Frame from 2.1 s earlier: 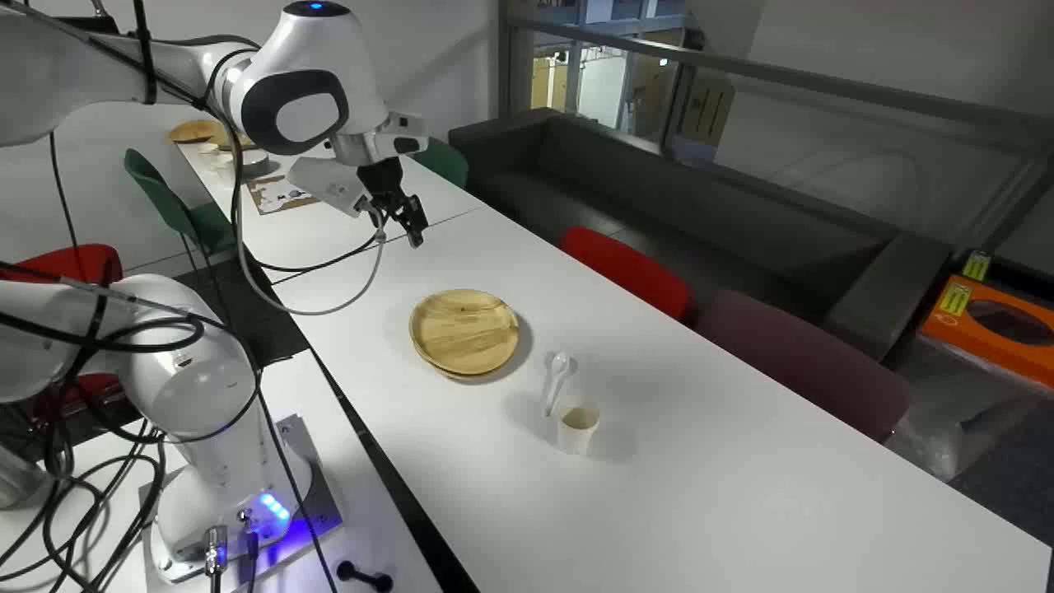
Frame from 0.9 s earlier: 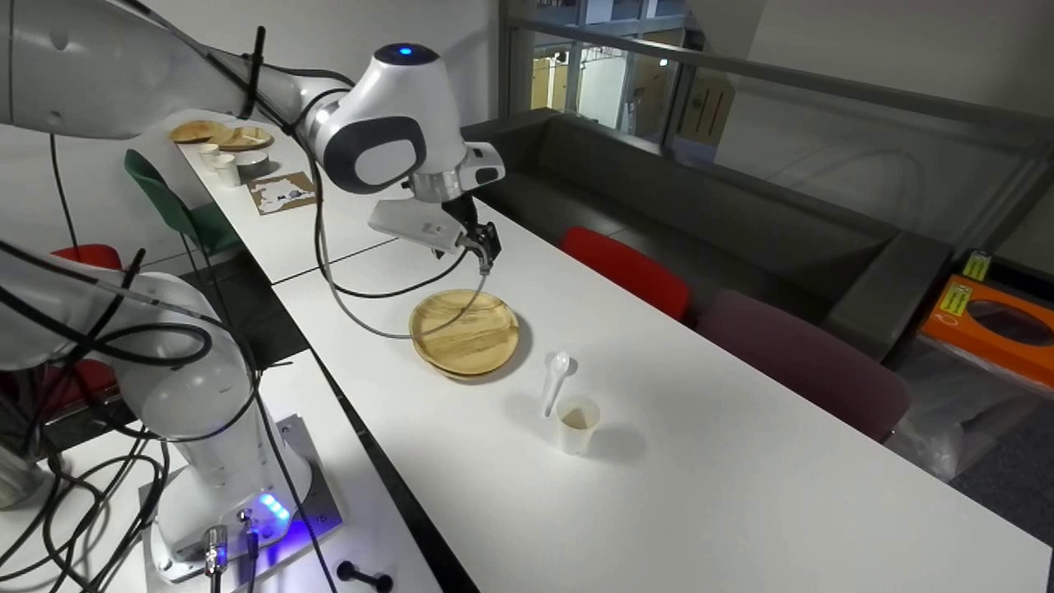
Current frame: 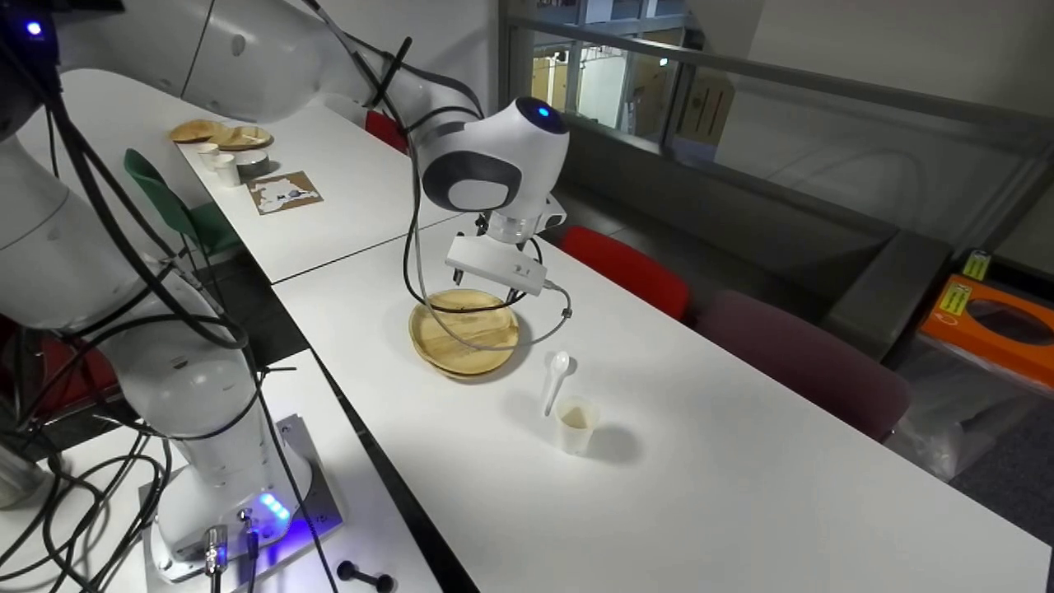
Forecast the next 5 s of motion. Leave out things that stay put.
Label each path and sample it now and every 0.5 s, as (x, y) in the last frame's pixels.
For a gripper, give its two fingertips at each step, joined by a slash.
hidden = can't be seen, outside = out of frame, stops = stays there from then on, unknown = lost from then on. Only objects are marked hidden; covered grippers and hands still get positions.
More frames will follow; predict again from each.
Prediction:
gripper: (508, 301)/(462, 285) (523, 314)/(480, 298) (554, 340)/(516, 326) (582, 366)/(543, 354) (571, 385)/(534, 368) (570, 390)/(534, 372) (569, 391)/(535, 376) (560, 389)/(545, 383) (558, 384)/(554, 382) (568, 386)/(546, 378) (576, 386)/(540, 372)

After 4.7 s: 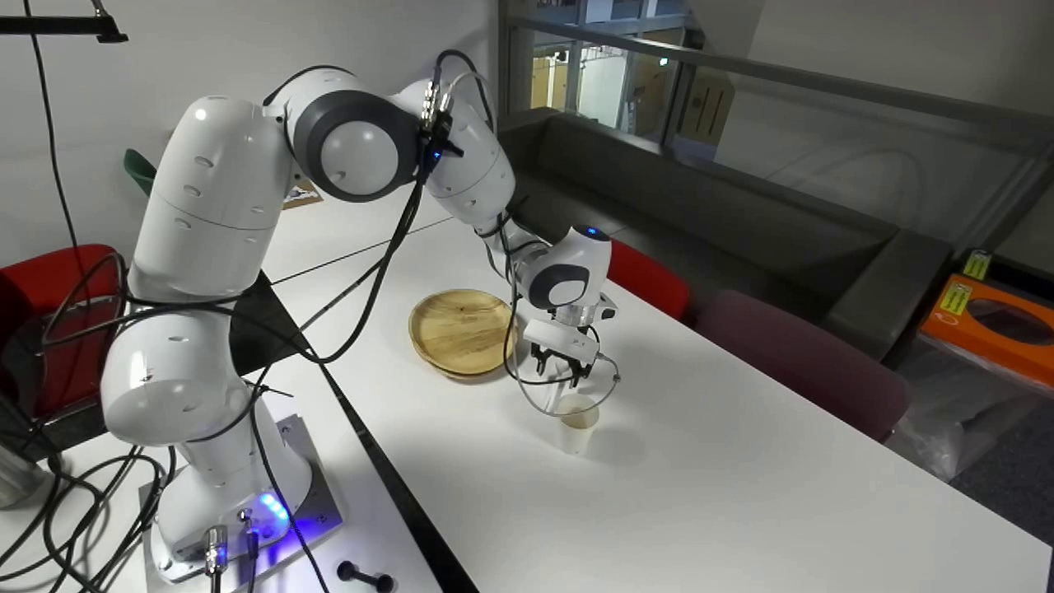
white plastic spoon: (557, 382) (557, 382) (557, 382) (559, 382) (561, 382) (560, 375) (561, 364) (559, 361) (556, 361) stops
gripper: (572, 386)/(543, 375) (575, 387)/(540, 373) (576, 391)/(541, 375) (572, 390)/(552, 381) (567, 387)/(559, 384) (563, 375)/(559, 373) (564, 362)/(560, 360) (564, 361)/(561, 359) (561, 359)/(558, 357) stops

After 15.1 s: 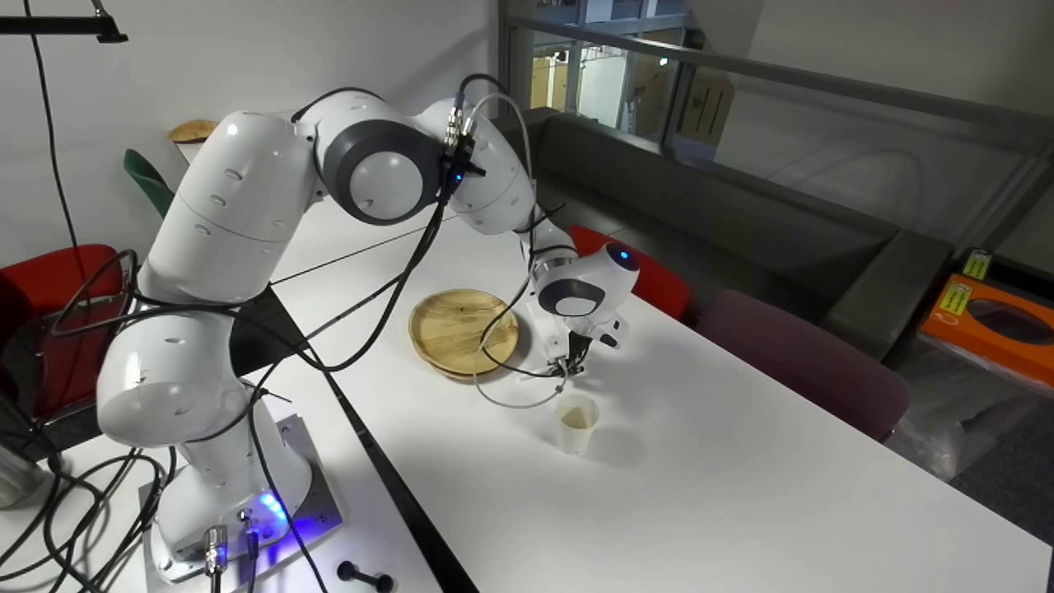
white plastic spoon: (548, 371) (548, 368) (544, 355) (522, 323) (490, 323) (472, 330) stops
gripper: (554, 376)/(551, 368) (554, 372)/(553, 369) (552, 353)/(550, 349) (530, 322)/(528, 319) (497, 317)/(494, 314) (476, 330)/(473, 327) (484, 334)/(481, 331) (473, 338)/(470, 335) (477, 340)/(469, 332) (490, 339)/(470, 318) (531, 301)/(504, 275)

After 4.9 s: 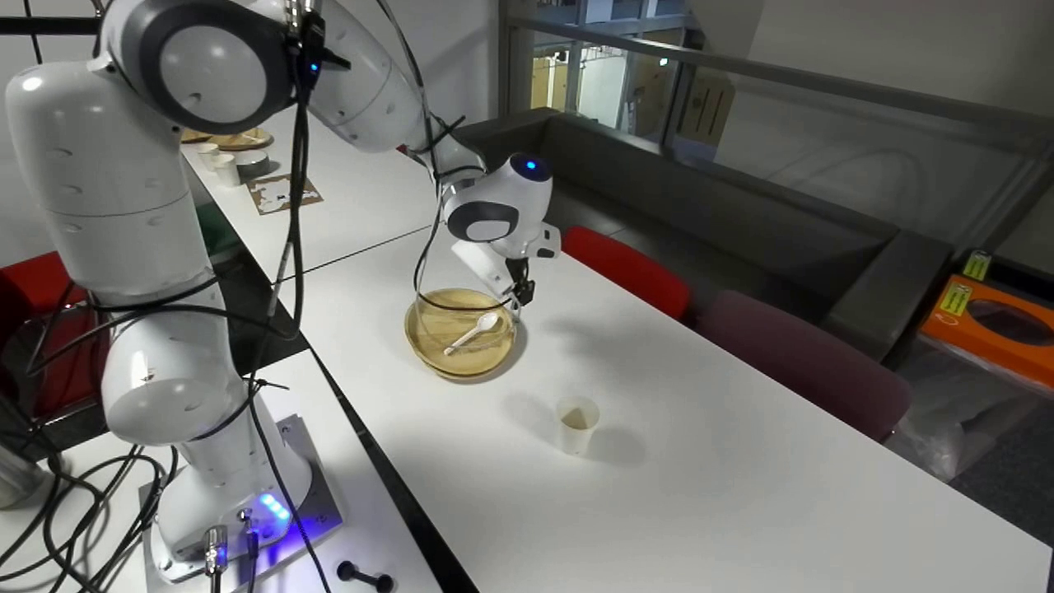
translucent plastic cup: (576, 425) (576, 425) (576, 425) (576, 425) (576, 425) (576, 425) (578, 424) (581, 421) (567, 398) (544, 364) (522, 331)
gripper: (515, 309)/(489, 284) (584, 317)/(554, 286) (576, 341)/(551, 310) (572, 338)/(548, 307) (582, 362)/(559, 329) (592, 403)/(572, 366) (583, 419)/(568, 383) (580, 418)/(574, 401) (579, 403)/(578, 401) (552, 369)/(551, 368) (511, 326)/(510, 325)

